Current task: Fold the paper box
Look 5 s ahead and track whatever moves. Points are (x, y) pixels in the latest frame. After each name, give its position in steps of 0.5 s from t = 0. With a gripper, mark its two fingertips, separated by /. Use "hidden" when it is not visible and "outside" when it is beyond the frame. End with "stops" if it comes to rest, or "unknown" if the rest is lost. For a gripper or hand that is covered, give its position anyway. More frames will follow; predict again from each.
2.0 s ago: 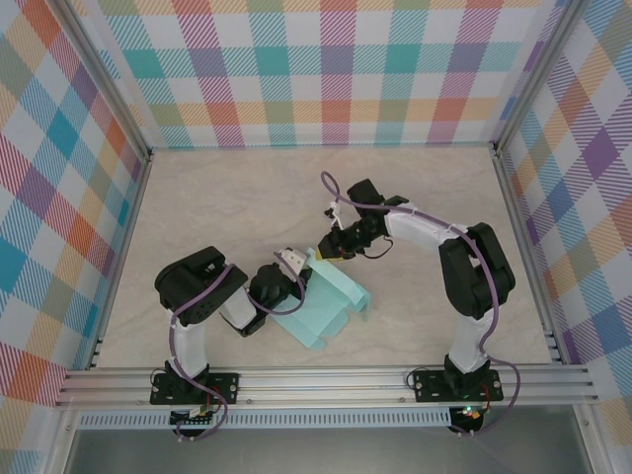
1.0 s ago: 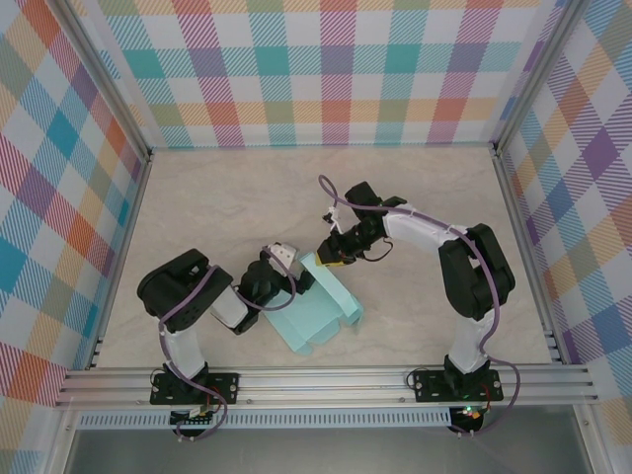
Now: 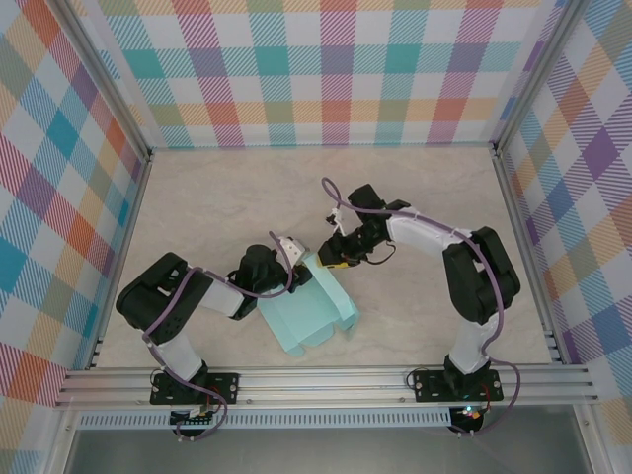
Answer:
light teal paper box: (307, 304) (305, 283) (303, 273) (305, 270) (307, 270) (307, 269) (302, 263) (300, 261) (298, 257) (298, 254) (298, 251)
robot's left gripper: (306, 254)/(314, 263) (296, 240)/(304, 246) (284, 233)/(309, 250) (294, 230)/(312, 243) (296, 234)/(304, 239) (298, 237)/(300, 239) (284, 228)/(286, 229) (288, 232)/(290, 233) (286, 232)/(287, 232) (280, 230)/(282, 230) (274, 232)/(276, 233)
robot's right gripper: (318, 266)/(327, 267) (361, 232)/(376, 226) (372, 258)/(387, 245) (368, 265)/(381, 250) (369, 261)/(383, 247) (368, 261)/(382, 246) (360, 273)/(370, 256) (345, 265)/(352, 250) (332, 257)/(339, 242) (326, 239)/(335, 227) (318, 232)/(328, 224)

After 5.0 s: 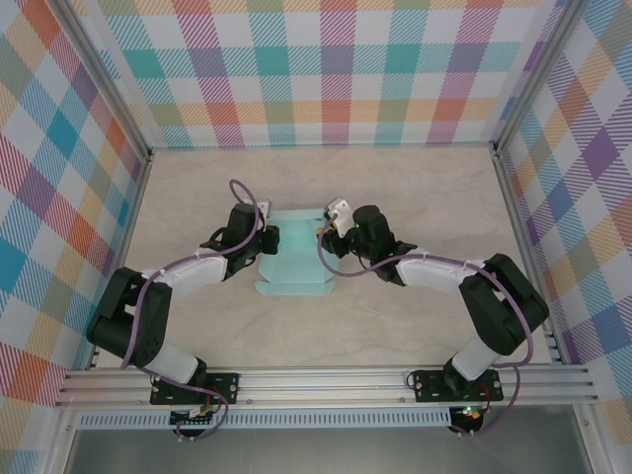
light teal paper box: (298, 251) (313, 251) (333, 253) (335, 254) (338, 256) (339, 256) (334, 254) (330, 257) (331, 258) (334, 261) (337, 263)
robot's left gripper: (274, 232)/(276, 233) (278, 241)/(283, 241) (264, 239)/(296, 237) (245, 239)/(275, 227) (280, 260)/(306, 249) (275, 267)/(298, 253) (270, 266)/(293, 250) (240, 268)/(262, 246) (229, 272)/(252, 249) (221, 279)/(245, 256) (220, 281)/(244, 258)
robot's right gripper: (318, 232)/(328, 224) (326, 221)/(331, 218) (341, 218)/(343, 217) (340, 224)/(341, 222) (328, 252)/(329, 245) (323, 245)/(323, 237) (317, 246)/(317, 234) (309, 253)/(308, 244) (309, 251)/(309, 247) (313, 258)/(310, 247) (326, 258)/(322, 247)

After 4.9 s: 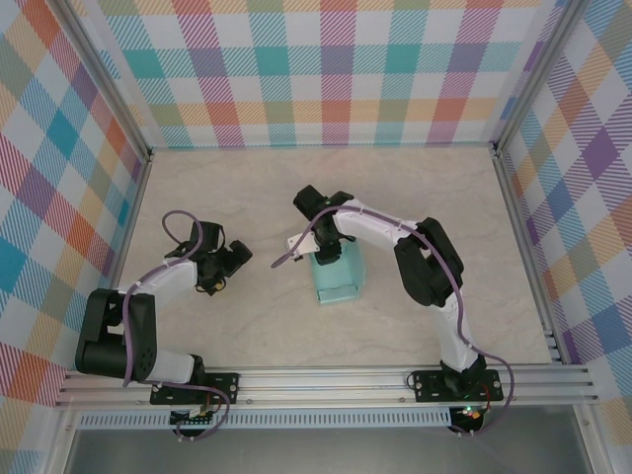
light teal paper box: (337, 264) (337, 262) (343, 259) (345, 259) (346, 258) (346, 258) (345, 253) (345, 247) (345, 242) stops
robot's left gripper: (220, 281)/(244, 258) (220, 281)/(244, 258) (220, 281)/(244, 258) (221, 280)/(245, 257) (232, 267)/(258, 247) (274, 244)/(301, 233) (289, 248)/(315, 240) (297, 269)/(323, 264) (294, 268)/(321, 266) (285, 256)/(312, 256) (293, 253)/(316, 254)
robot's right gripper: (323, 259)/(319, 247) (330, 254)/(326, 246) (328, 252)/(325, 245) (323, 253)/(317, 243) (306, 258)/(301, 244) (332, 272)/(345, 265) (383, 283)/(397, 284) (383, 248)/(397, 248) (392, 223)/(407, 226) (368, 267)/(382, 267) (364, 259)/(376, 257)

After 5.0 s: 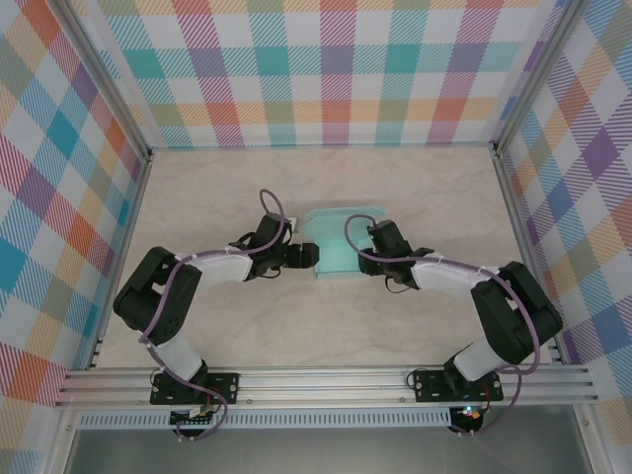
light teal paper box: (345, 241) (347, 236) (343, 231) (339, 226) (336, 221) (336, 222) (339, 230) (348, 234) (357, 237) (363, 238) (367, 240)
robot's left gripper: (293, 253)/(315, 254) (295, 252)/(318, 253) (280, 244)/(306, 245) (266, 246)/(294, 247) (260, 247)/(288, 247) (253, 245)/(282, 246) (252, 245)/(282, 246) (281, 241)/(310, 246) (299, 237)/(326, 244) (304, 239)/(329, 250) (321, 242)/(343, 257)
robot's right gripper: (364, 259)/(376, 257) (368, 249)/(376, 247) (364, 245)/(372, 242) (366, 240)/(371, 237) (370, 237)/(375, 232) (369, 232)/(372, 226) (363, 234)/(367, 225) (362, 240)/(370, 229) (369, 236)/(377, 228) (368, 245)/(376, 240) (373, 243)/(377, 241)

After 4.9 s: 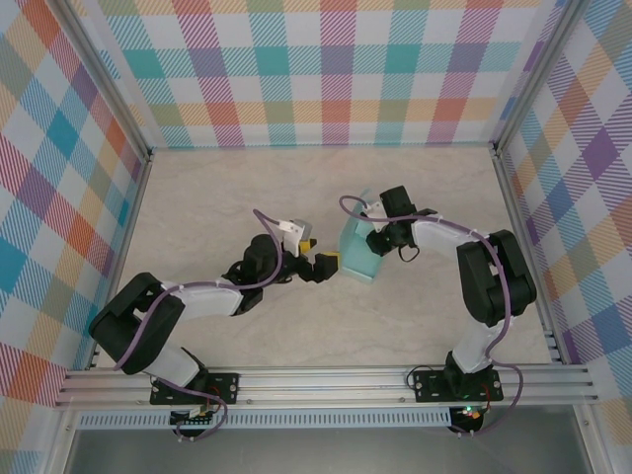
robot's left gripper: (317, 242)/(340, 256) (312, 231)/(336, 247) (325, 219)/(351, 232) (330, 223)/(352, 234) (330, 231)/(339, 236) (334, 235)/(335, 235) (337, 237)/(337, 237) (335, 236)/(336, 236) (333, 230)/(333, 230) (337, 235)/(338, 235) (338, 238)/(338, 238)
robot's right gripper: (372, 244)/(377, 240) (375, 244)/(378, 243) (377, 238)/(385, 237) (384, 221)/(396, 216) (380, 237)/(387, 226) (378, 242)/(382, 236) (380, 242)/(382, 234) (380, 240)/(382, 231) (377, 225)/(379, 216) (375, 239)/(377, 227) (365, 237)/(368, 225)

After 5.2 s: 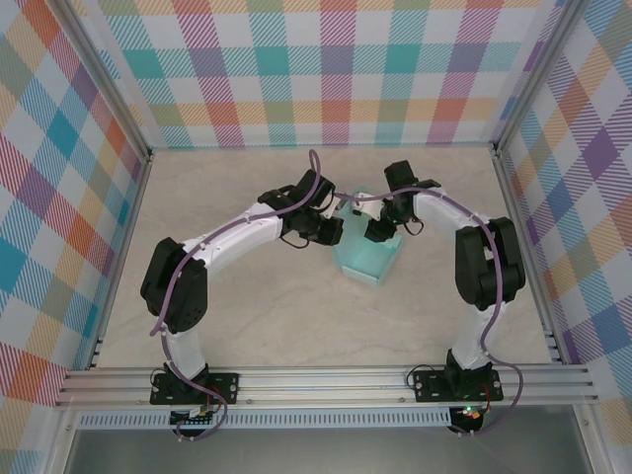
light teal paper box: (367, 238) (368, 238) (369, 240) (370, 240) (369, 236) (367, 234) (374, 206) (379, 189) (371, 182) (363, 185) (356, 188)
robot's left gripper: (338, 238)/(338, 238) (339, 238)/(339, 238) (339, 239)/(339, 239) (340, 239)/(341, 239) (341, 238)/(341, 238) (335, 232)/(357, 236) (276, 220)/(304, 219) (303, 239)/(324, 232) (326, 221)/(341, 212) (335, 215)/(341, 211) (327, 216)/(334, 212)
robot's right gripper: (366, 235)/(370, 225) (370, 233)/(374, 224) (374, 241)/(378, 233) (376, 241)/(379, 236) (378, 234)/(380, 227) (377, 230)/(380, 225) (393, 206)/(396, 205) (393, 204)/(396, 205) (379, 199)/(381, 199) (377, 199)/(380, 199) (372, 200)/(385, 199)

